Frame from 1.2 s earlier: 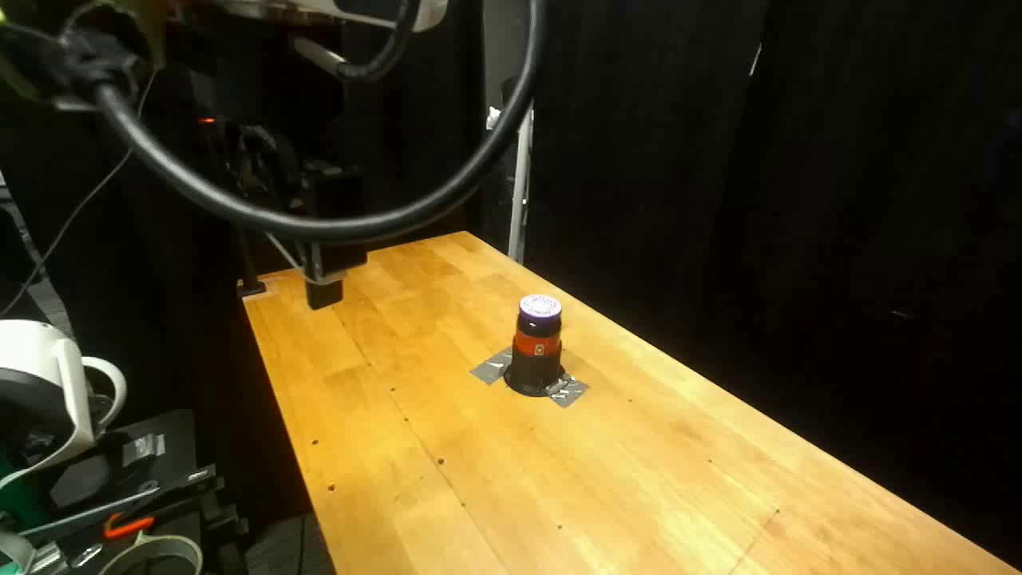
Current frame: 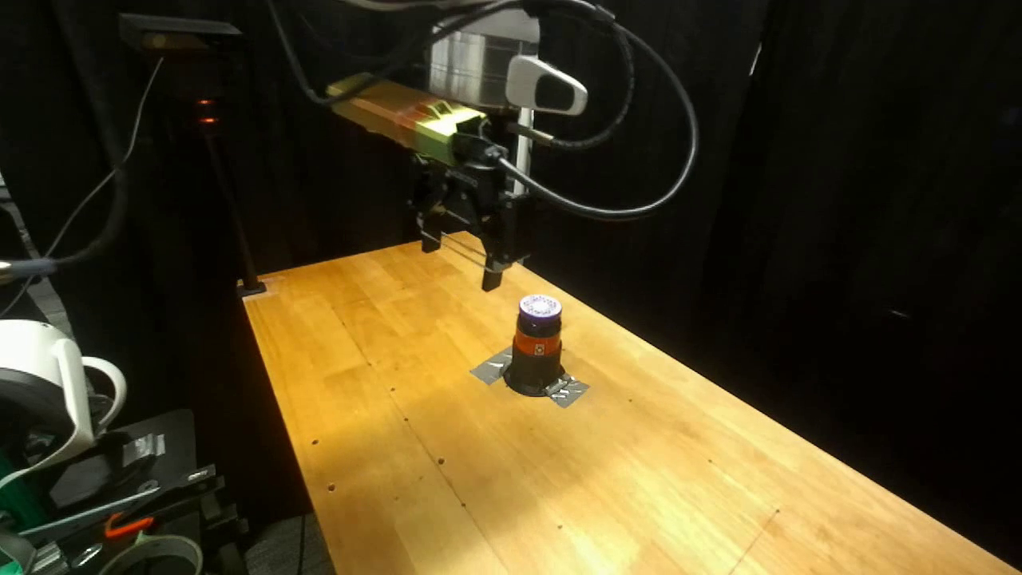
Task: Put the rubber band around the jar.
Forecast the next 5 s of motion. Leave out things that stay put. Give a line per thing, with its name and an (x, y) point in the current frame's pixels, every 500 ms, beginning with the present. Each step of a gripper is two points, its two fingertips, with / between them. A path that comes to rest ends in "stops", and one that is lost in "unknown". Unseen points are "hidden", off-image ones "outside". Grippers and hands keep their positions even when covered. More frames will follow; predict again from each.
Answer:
thin rubber band: (473, 251) (531, 257) (556, 275) (553, 287) (547, 297) (544, 302) (541, 305) (537, 313) (532, 325) (535, 334) (536, 333)
gripper: (487, 289)/(431, 253) (552, 286)/(502, 261) (579, 303)/(533, 281) (563, 318)/(520, 293) (563, 321)/(519, 299) (564, 333)/(521, 311) (561, 334)/(517, 315) (553, 335)/(511, 316) (542, 348)/(504, 327) (541, 355)/(506, 333) (521, 366)/(495, 351)

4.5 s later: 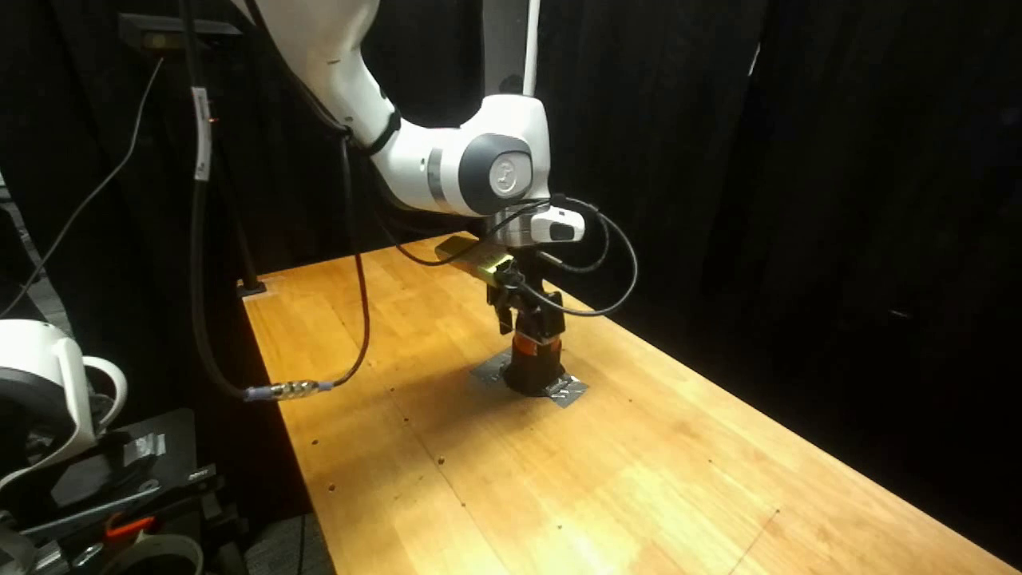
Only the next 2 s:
gripper: (542, 354)/(507, 333) (523, 366)/(496, 349) (517, 353)/(510, 349) (518, 324)/(511, 321) (518, 312)/(511, 309)

